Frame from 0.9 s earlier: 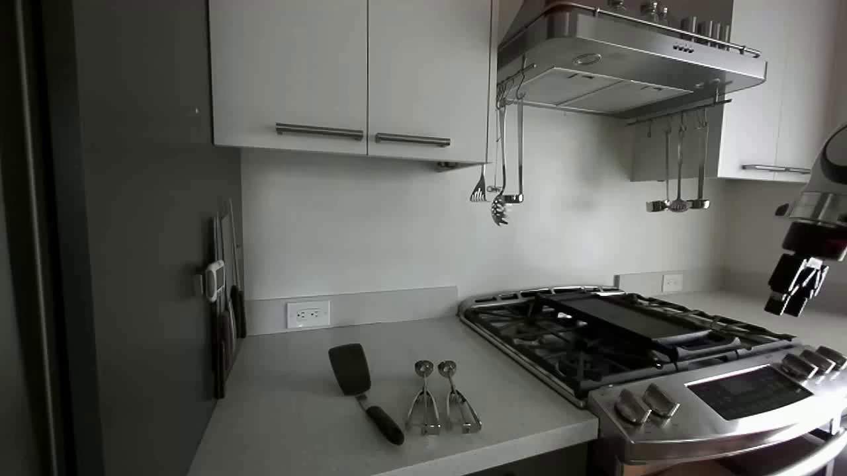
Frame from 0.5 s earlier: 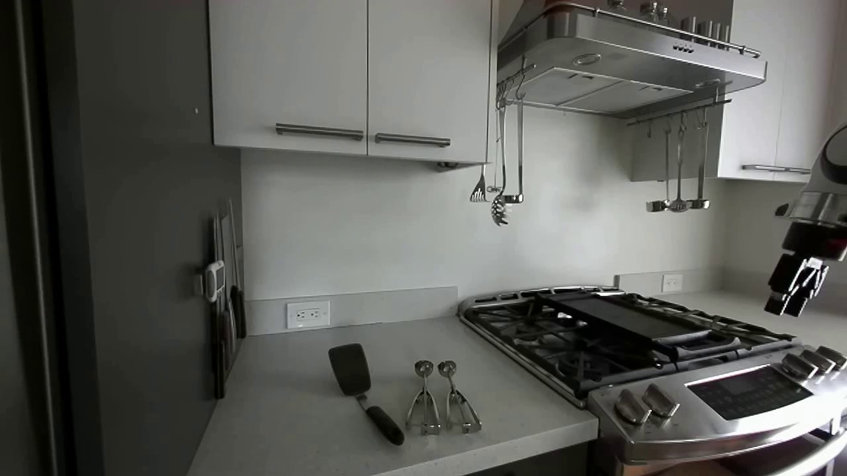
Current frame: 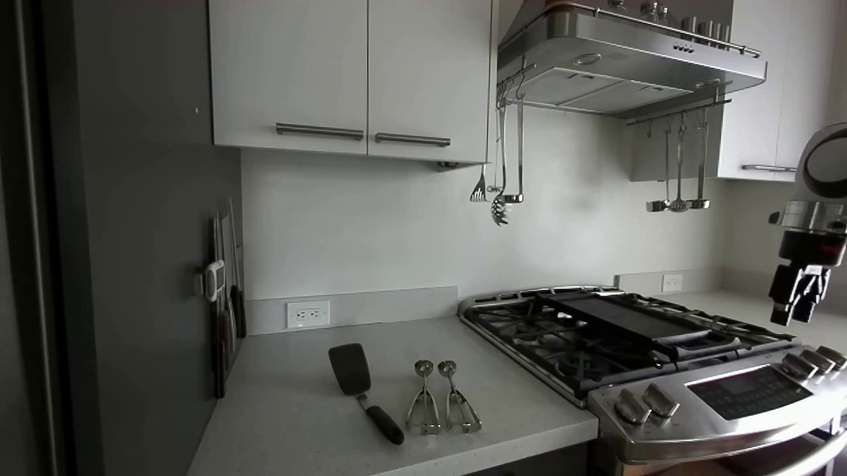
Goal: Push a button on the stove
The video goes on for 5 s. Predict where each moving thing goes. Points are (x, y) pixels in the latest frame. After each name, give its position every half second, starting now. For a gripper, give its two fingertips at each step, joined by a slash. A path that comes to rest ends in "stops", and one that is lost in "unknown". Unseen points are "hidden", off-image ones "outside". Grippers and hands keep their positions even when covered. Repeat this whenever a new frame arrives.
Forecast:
gripper: (797, 321)/(778, 325) (808, 342)/(790, 348) (809, 365)/(803, 366) (802, 380)/(802, 380) (803, 392)/(802, 392) (798, 397)/(798, 397) (797, 400)/(797, 400) (792, 400)/(792, 400) (785, 400)/(785, 400) stops

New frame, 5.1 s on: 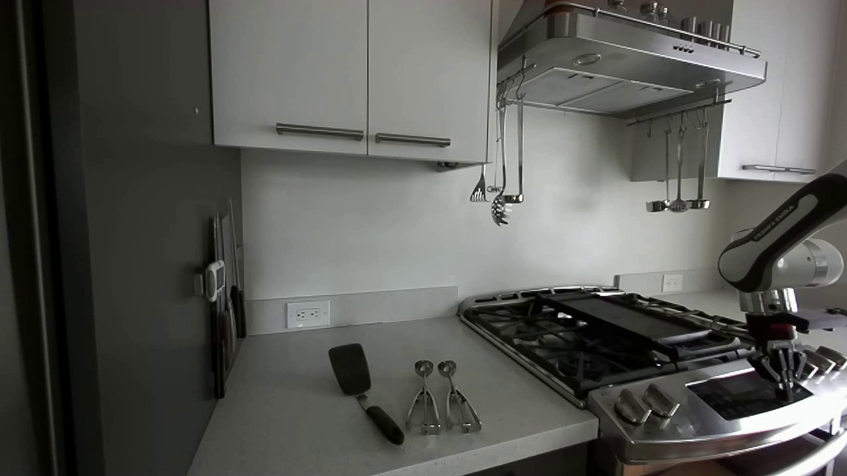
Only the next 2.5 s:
gripper: (785, 400)/(784, 400) (791, 388)/(790, 388) (809, 364)/(809, 364) (801, 317)/(788, 322) (797, 284)/(772, 286) (796, 284)/(772, 287)

